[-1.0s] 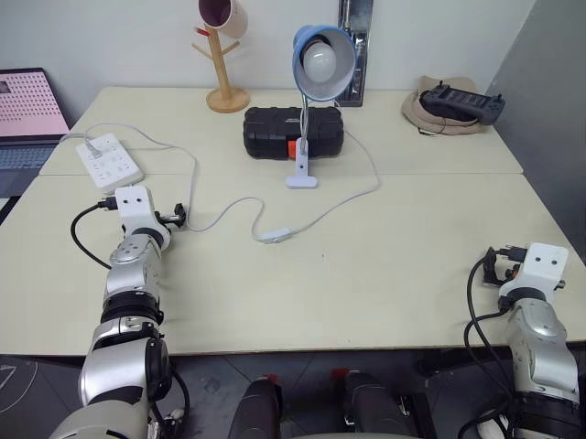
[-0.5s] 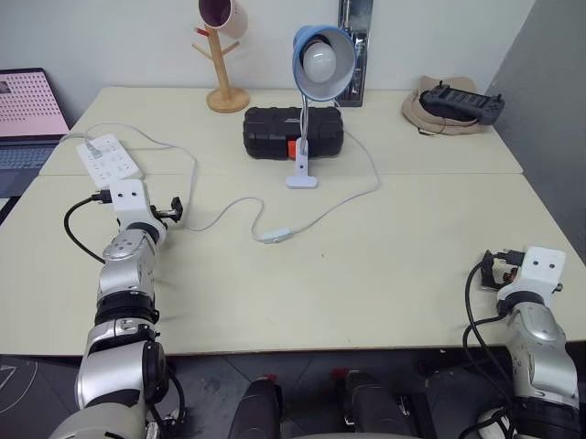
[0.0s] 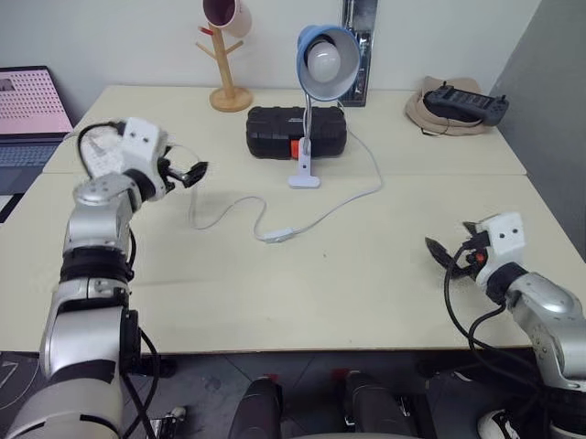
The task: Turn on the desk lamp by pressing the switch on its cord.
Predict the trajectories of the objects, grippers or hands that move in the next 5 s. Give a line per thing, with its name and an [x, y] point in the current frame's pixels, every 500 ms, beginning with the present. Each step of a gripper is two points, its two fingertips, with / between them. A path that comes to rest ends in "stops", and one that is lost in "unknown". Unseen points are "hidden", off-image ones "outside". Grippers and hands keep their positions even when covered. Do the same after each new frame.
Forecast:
white inline cord switch: [276, 235] [276, 235] [276, 235] [276, 235] [291, 225] [323, 211] [349, 215] [356, 212] [355, 212] [355, 211] [338, 219]
left gripper: [208, 163]/[171, 147] [271, 239]/[266, 206] [275, 255]/[274, 221] [274, 247]/[273, 230] [289, 236]/[285, 222] [320, 223]/[313, 214] [348, 229]/[341, 226] [353, 229]/[346, 227] [352, 229]/[346, 227] [351, 229]/[345, 228] [335, 233]/[328, 228]
right gripper: [425, 238]/[461, 222] [363, 278]/[385, 246] [359, 280]/[383, 251] [358, 279]/[383, 249] [357, 275]/[382, 248] [360, 252]/[380, 236] [361, 209]/[369, 211] [351, 213]/[357, 216] [350, 215]/[356, 218] [349, 218]/[354, 221] [364, 241]/[376, 237]

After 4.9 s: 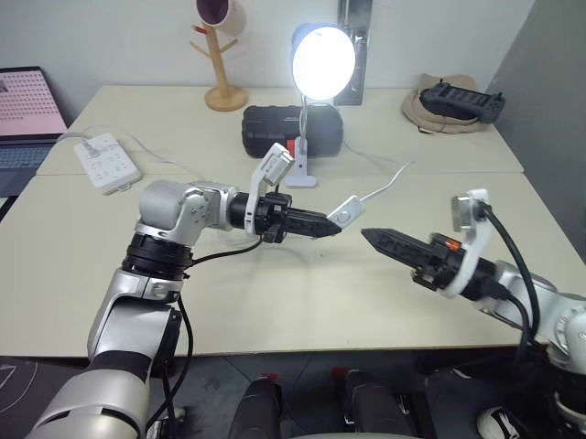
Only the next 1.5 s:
white inline cord switch: [345, 213] [314, 237] [309, 241] [309, 241]
left gripper: [342, 230]/[335, 226] [310, 247]/[306, 233] [297, 253]/[295, 231] [264, 245]/[248, 214]
right gripper: [361, 230]/[367, 232] [374, 278]/[404, 256] [372, 289]/[403, 266] [369, 279]/[398, 256]

